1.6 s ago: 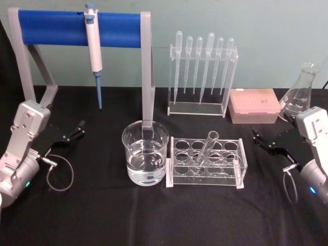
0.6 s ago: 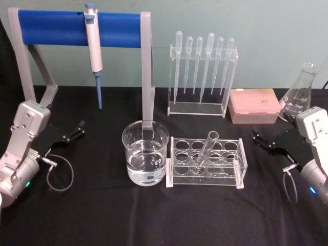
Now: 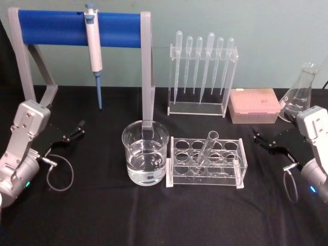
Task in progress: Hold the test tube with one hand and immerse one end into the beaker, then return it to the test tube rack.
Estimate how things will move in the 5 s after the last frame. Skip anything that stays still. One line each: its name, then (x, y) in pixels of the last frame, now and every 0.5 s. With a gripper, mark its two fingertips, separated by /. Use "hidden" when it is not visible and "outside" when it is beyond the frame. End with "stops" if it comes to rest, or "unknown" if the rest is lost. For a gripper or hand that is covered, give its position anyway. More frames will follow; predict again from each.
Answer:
glass test tube: (205, 152) (205, 152) (205, 152) (205, 152) (205, 152) (205, 152) (205, 152) (205, 152) (206, 151) (208, 143) (211, 134)
robot's right gripper: (256, 131)/(285, 116) (263, 118)/(294, 101) (262, 147)/(286, 120) (239, 178)/(254, 144) (212, 173)/(228, 142) (200, 163)/(217, 135) (194, 159)/(211, 132) (192, 157)/(209, 131) (195, 152)/(205, 136) (200, 147)/(204, 140) (202, 133)/(206, 127)

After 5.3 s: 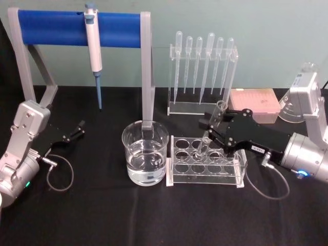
glass test tube: (211, 129) (212, 109) (214, 101) stops
robot's right gripper: (202, 124)/(206, 118) (203, 102)/(207, 95) (205, 95)/(210, 88) stops

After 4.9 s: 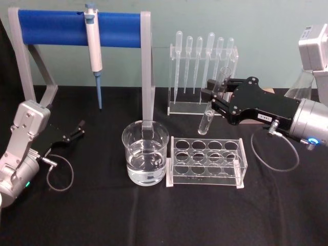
glass test tube: (214, 101) (214, 101) (208, 94) (177, 96) (160, 109) (157, 123) (155, 136) (155, 139) (154, 141) stops
robot's right gripper: (205, 96)/(209, 89) (205, 95)/(209, 89) (201, 91)/(205, 84) (165, 89)/(169, 81) (148, 104)/(152, 96) (144, 123)/(147, 116) (145, 134)/(149, 127) (146, 138)/(149, 131) (143, 140)/(147, 133) stops

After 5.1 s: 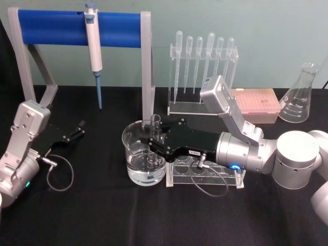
glass test tube: (154, 141) (154, 141) (154, 141) (154, 141) (154, 141) (154, 141) (154, 141) (154, 141) (154, 141) (154, 141) (154, 135)

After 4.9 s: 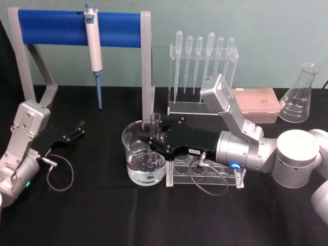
glass test tube: (153, 140) (155, 115) (180, 103) (209, 113) (215, 123) (211, 128) (209, 138) (207, 144) (207, 147) (207, 149) (207, 152)
robot's right gripper: (143, 138)/(147, 131) (143, 112)/(147, 105) (166, 96)/(170, 88) (203, 109)/(207, 102) (205, 120)/(209, 112) (202, 124)/(206, 117) (199, 134)/(203, 127) (198, 141)/(202, 134) (199, 144)/(203, 137) (198, 147)/(202, 140) (194, 152)/(204, 133)

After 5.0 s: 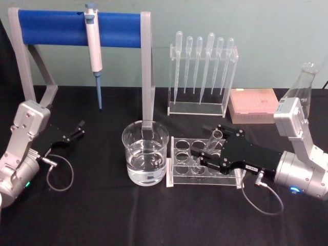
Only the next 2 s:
robot's right gripper: (194, 152)/(204, 133) (201, 130)/(222, 100) (243, 97)/(274, 82) (265, 112)/(299, 105) (262, 117)/(296, 110)

